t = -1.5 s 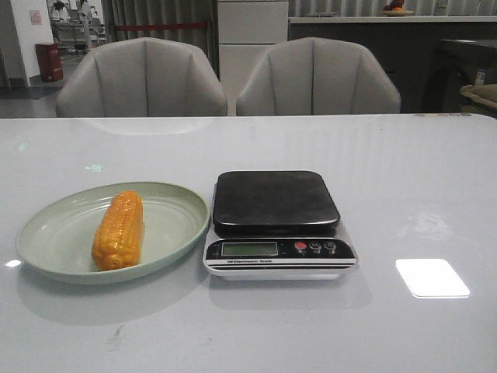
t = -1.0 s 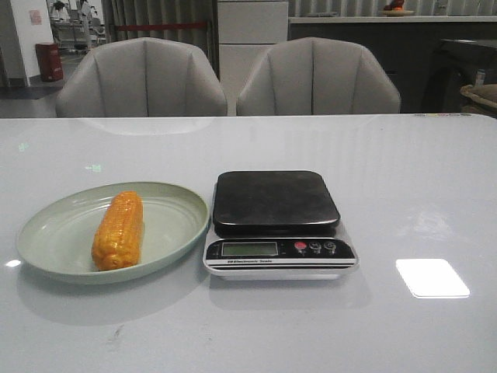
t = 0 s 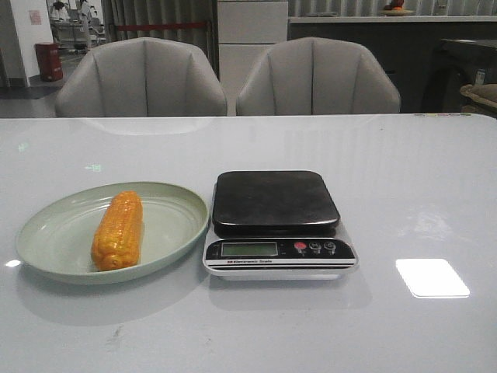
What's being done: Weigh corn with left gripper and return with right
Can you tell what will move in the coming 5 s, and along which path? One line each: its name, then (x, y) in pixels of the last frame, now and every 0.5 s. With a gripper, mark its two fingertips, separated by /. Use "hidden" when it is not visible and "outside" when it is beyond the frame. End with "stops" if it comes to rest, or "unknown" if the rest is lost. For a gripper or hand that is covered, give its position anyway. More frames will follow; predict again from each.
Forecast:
orange corn cob: (119, 231) (119, 231) (119, 231) (119, 231) (119, 231) (134, 224) (199, 197) (262, 173) (271, 192) stops
robot's left gripper: outside outside outside outside (67, 205)/(131, 205) (111, 266)/(165, 268) (186, 196)/(213, 196) (268, 193)/(297, 193) (261, 199)/(319, 196) (197, 93)/(249, 88) outside/(21, 18)

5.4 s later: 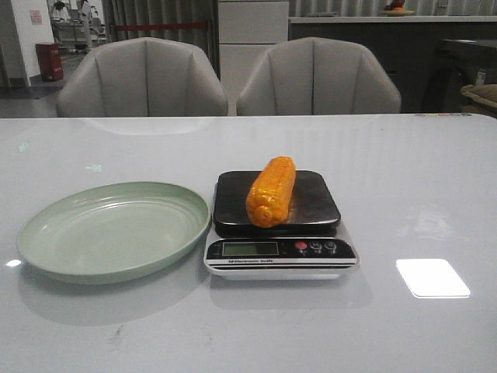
orange corn cob: (271, 192) (271, 192) (271, 192) (271, 192) (271, 192) (271, 192) (271, 192) (263, 181) (200, 177) (129, 194) (122, 219)
robot's right gripper: outside outside outside outside (429, 66)/outside (259, 119)/(327, 133) (240, 165)/(303, 171) (239, 213)/(288, 217) (161, 164)/(207, 171) (86, 242)/(137, 246) (84, 219)/(153, 223)

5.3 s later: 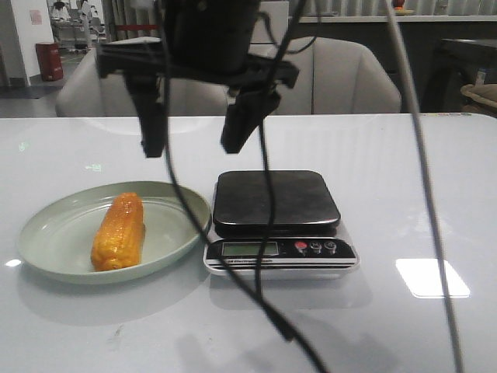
robot's right gripper: (146, 167)/(210, 166) (264, 77)/(329, 75) (449, 19)/outside outside outside outside outside outside outside outside outside

